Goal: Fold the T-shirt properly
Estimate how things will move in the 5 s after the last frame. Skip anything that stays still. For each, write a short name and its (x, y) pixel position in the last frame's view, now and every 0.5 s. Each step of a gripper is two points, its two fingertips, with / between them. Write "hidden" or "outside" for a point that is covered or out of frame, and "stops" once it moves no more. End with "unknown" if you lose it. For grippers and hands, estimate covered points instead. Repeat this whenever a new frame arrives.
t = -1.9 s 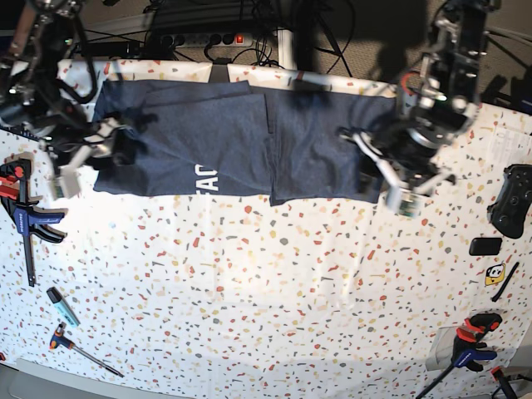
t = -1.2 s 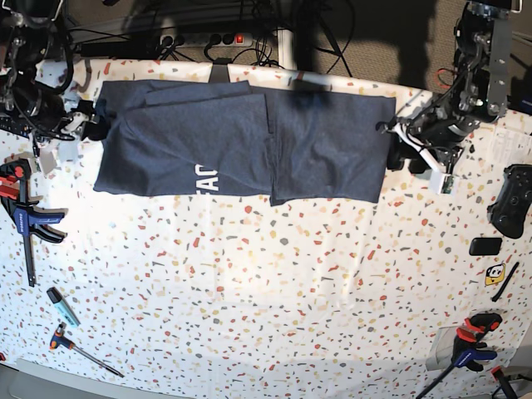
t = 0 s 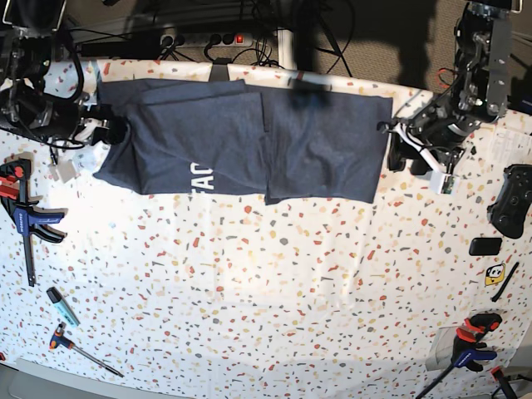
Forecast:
dark blue T-shirt with white lettering: (244, 140) (263, 145) (300, 147) (318, 148) stops
robot's left gripper: (408, 171)/(390, 166) (403, 155)/(385, 151) (401, 152)/(383, 147) (400, 151)/(383, 146) (408, 154)/(390, 149) (416, 165)/(410, 163) (337, 134)/(336, 133) (290, 119)/(289, 119) (338, 135)/(337, 135) (429, 148)/(428, 148) (374, 143)/(373, 143)
robot's right gripper: (124, 150)/(122, 150) (185, 170)/(183, 171) (328, 168)/(325, 170) (377, 164)/(373, 167) (403, 176)/(386, 194) (305, 222)/(305, 223) (277, 226)/(277, 226) (278, 217)/(278, 217) stops

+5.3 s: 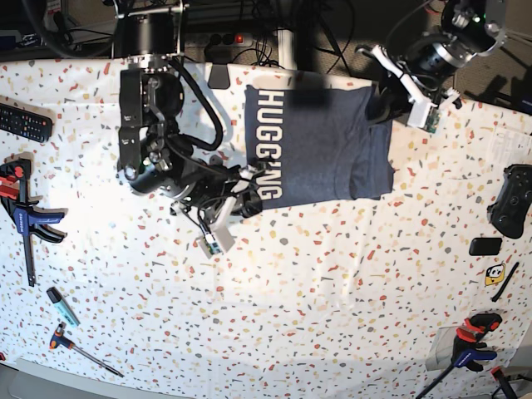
dark blue T-shirt with white lettering: (318, 145) (312, 165) (305, 186) (298, 191) (291, 186) (291, 177) stops
robot's left gripper: (371, 115)/(371, 115) (385, 142)/(384, 142) (365, 201)/(365, 201) (329, 223)/(328, 223) (330, 225)/(329, 225) (337, 244)/(336, 243) (416, 212)/(416, 211) (471, 115)/(470, 115) (443, 19)/(443, 19) outside (381, 8)/(381, 8)
robot's right gripper: (273, 216)/(273, 216) (265, 214)/(265, 214) (262, 210)/(262, 210) (243, 212)/(243, 212) (252, 162)/(252, 162) (249, 158)/(249, 158) (156, 156)/(156, 156) (125, 57)/(125, 57) outside outside (190, 4)/(190, 4)

